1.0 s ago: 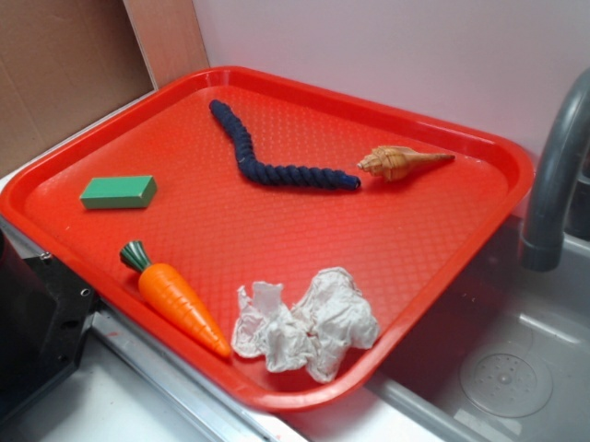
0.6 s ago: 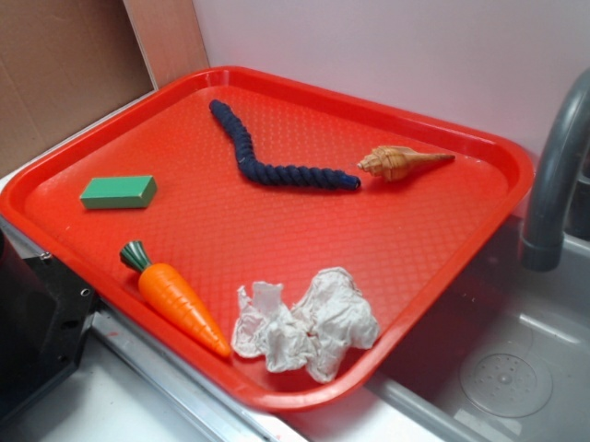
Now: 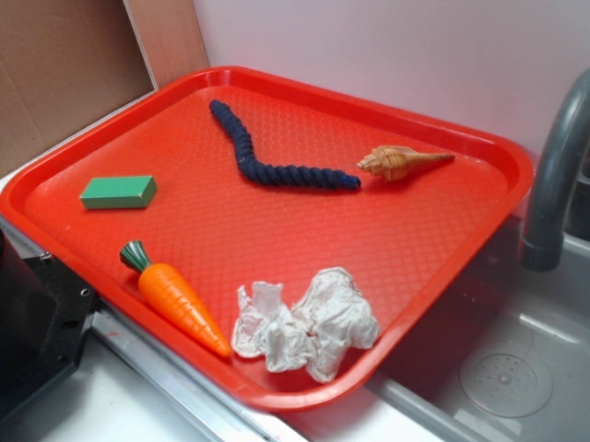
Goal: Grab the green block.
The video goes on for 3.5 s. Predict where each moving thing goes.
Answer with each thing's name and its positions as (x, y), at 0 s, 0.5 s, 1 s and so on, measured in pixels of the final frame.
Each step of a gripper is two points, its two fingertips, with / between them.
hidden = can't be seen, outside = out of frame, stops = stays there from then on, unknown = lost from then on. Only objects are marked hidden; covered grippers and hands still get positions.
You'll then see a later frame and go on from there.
green block: (118, 192) (118, 192) (118, 192) (118, 192) (120, 192) (121, 184) (112, 146) (136, 89)
robot's right gripper: outside (4, 32)/(2, 64) (72, 79)/(58, 126) (118, 137)/(97, 184) (146, 175)/(123, 214) (150, 179)/(134, 210) (136, 138)/(139, 164) (159, 62)/(182, 76)

